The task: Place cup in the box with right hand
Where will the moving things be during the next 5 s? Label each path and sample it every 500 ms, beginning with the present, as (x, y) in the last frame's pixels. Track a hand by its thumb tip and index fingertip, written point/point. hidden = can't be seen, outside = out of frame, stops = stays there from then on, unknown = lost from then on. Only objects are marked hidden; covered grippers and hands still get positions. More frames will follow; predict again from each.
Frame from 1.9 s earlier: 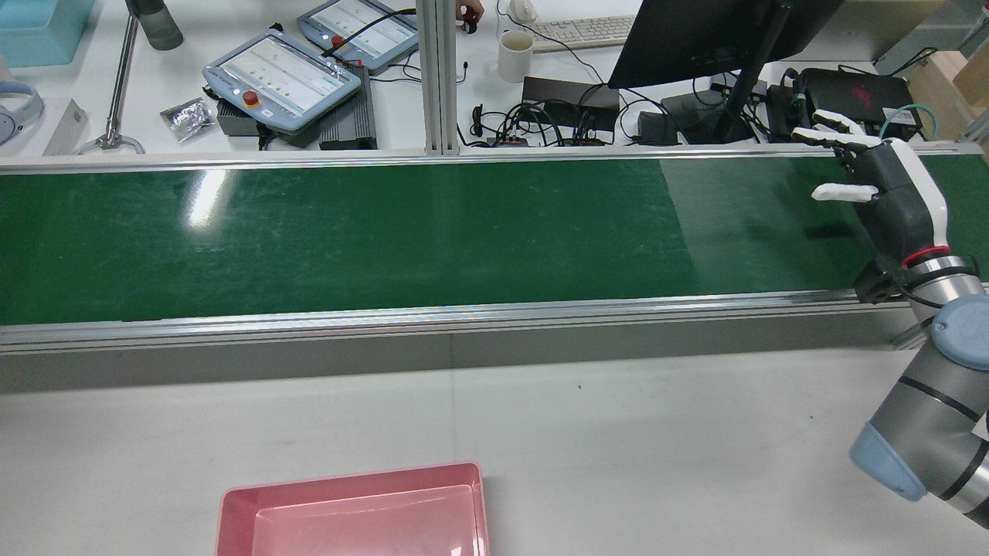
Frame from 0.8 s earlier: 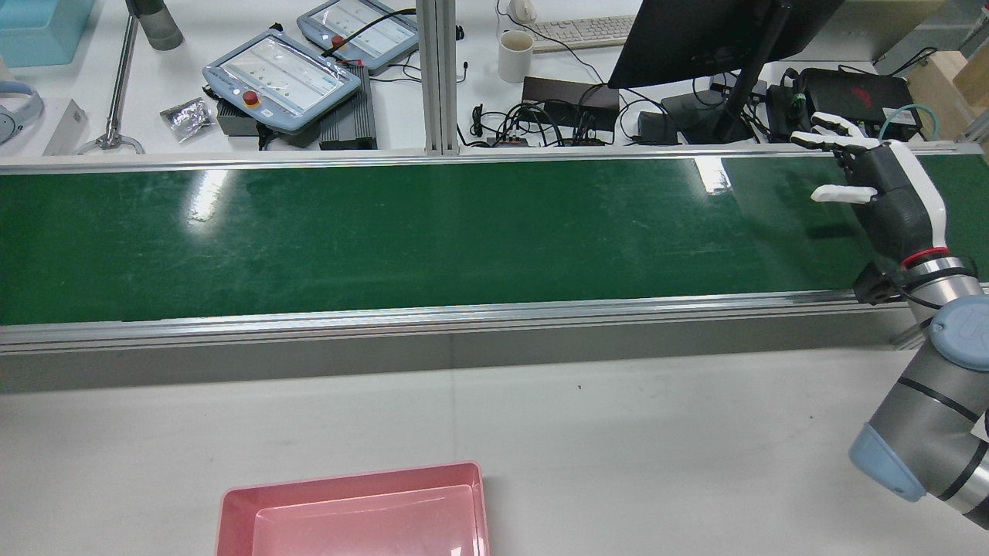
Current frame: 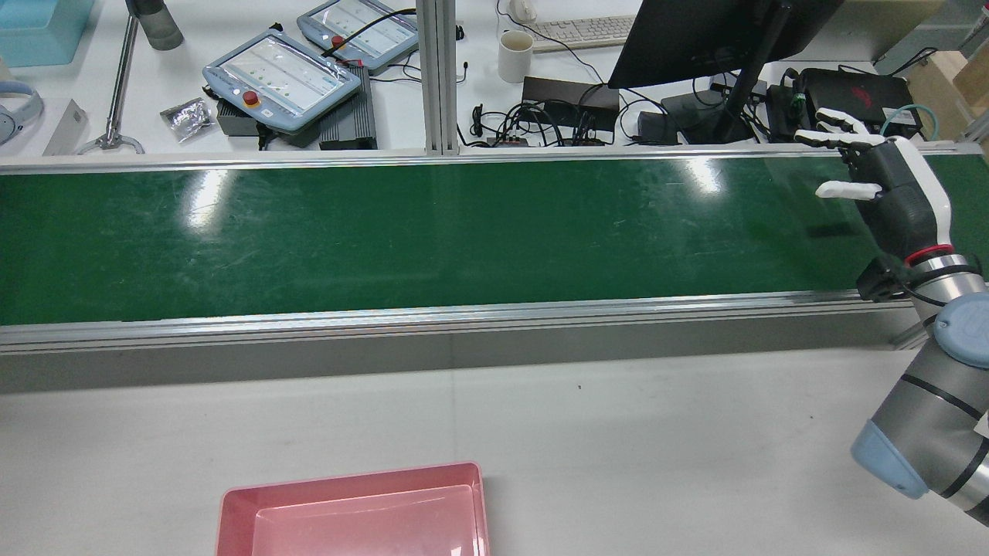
blue plastic cup: hidden (2, 188) (37, 183) (75, 178) (106, 177) (139, 176) (189, 175) (237, 173) (280, 171) (316, 171) (344, 170)
five-fingered robot hand: (818, 191)/(796, 134) (821, 189)/(800, 132) (821, 188)/(800, 136) (820, 183)/(799, 135) (817, 175)/(797, 127) (809, 169)/(792, 122) (797, 163)/(780, 116) (784, 160)/(769, 115) (779, 159)/(766, 116) (779, 158)/(767, 105) (780, 158)/(767, 103)

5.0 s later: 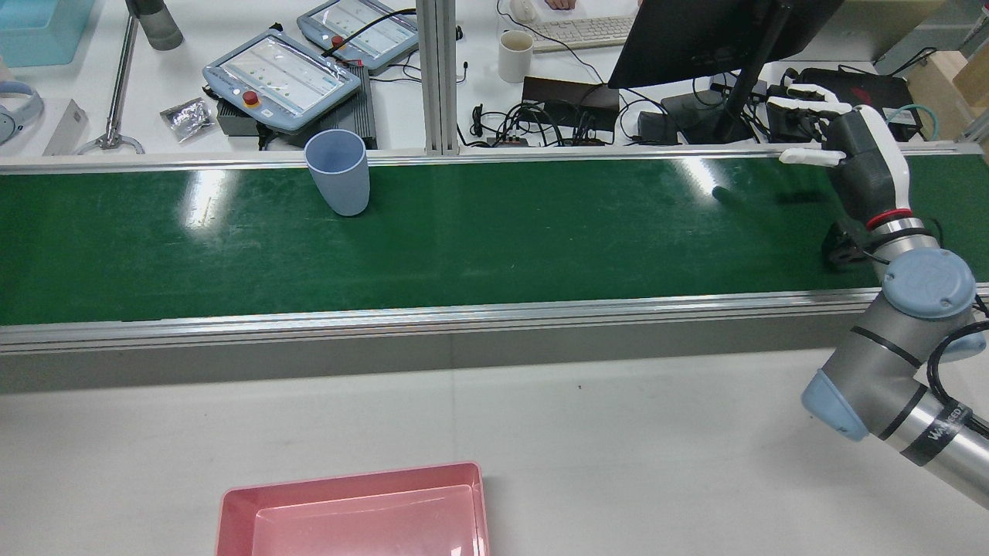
blue plastic cup: (338, 170) (399, 170) (414, 170) (454, 169) (502, 168) (541, 167) (574, 165) (618, 164) (667, 164) (704, 164) (727, 164)
five-fingered robot hand: (780, 158)/(768, 102) (776, 161)/(759, 111) (774, 162)/(757, 113) (771, 160)/(754, 110) (763, 167)/(746, 116) (757, 175)/(739, 124) stops

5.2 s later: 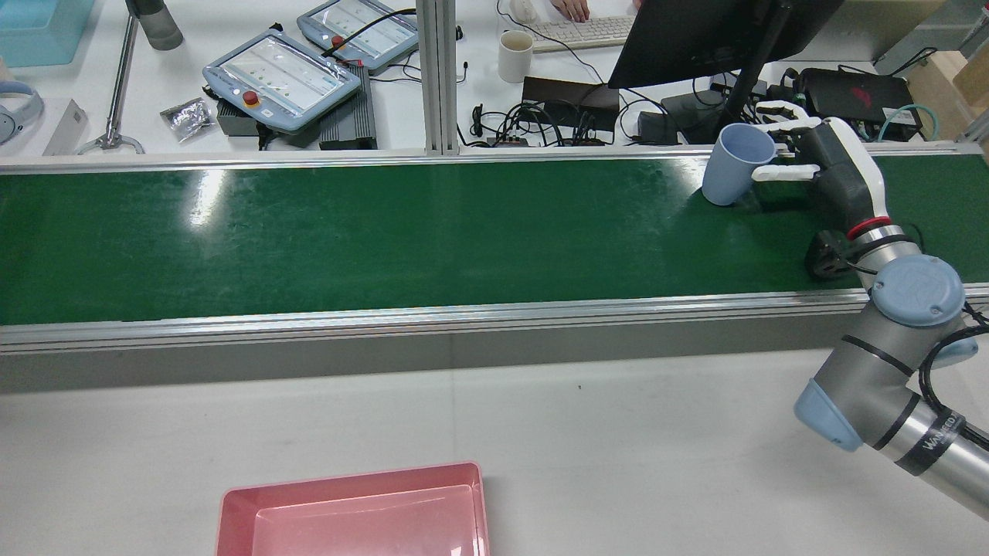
blue plastic cup: (737, 164) (768, 159) (775, 149) (797, 109) (767, 130) (634, 257) (493, 396) (434, 456) (432, 481) (435, 510) (437, 537)
five-fingered robot hand: (753, 175)/(742, 130) (767, 163)/(755, 118) (774, 146)/(768, 106) (797, 110)/(782, 57) (769, 142)/(739, 67) (629, 289)/(600, 196) (483, 444)/(466, 345) (422, 510)/(411, 408) (423, 504)/(403, 410) (429, 488)/(398, 407) (458, 450)/(418, 382)

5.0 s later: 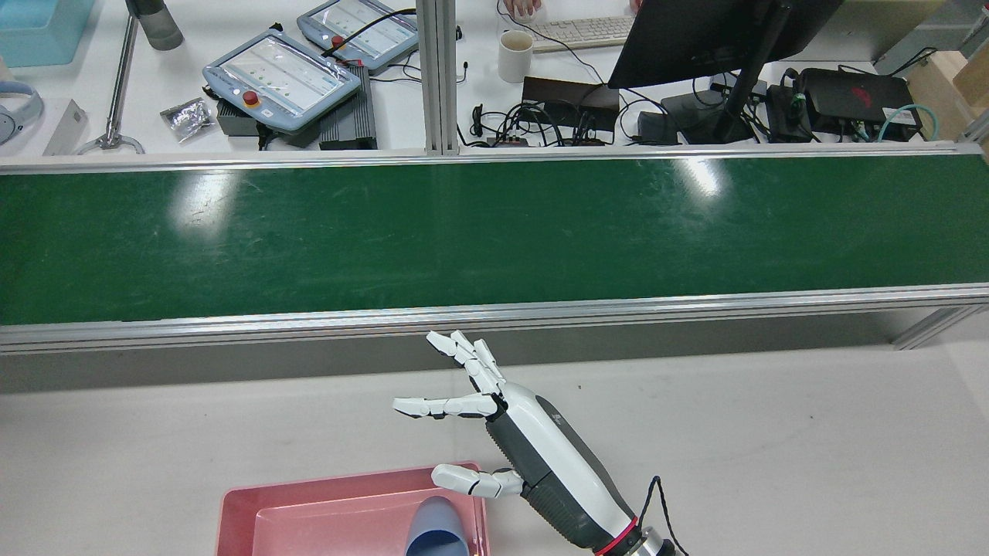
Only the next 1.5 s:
five-fingered robot hand: (434, 474)/(394, 405) (704, 197)/(668, 147) (821, 105)/(779, 80) outside

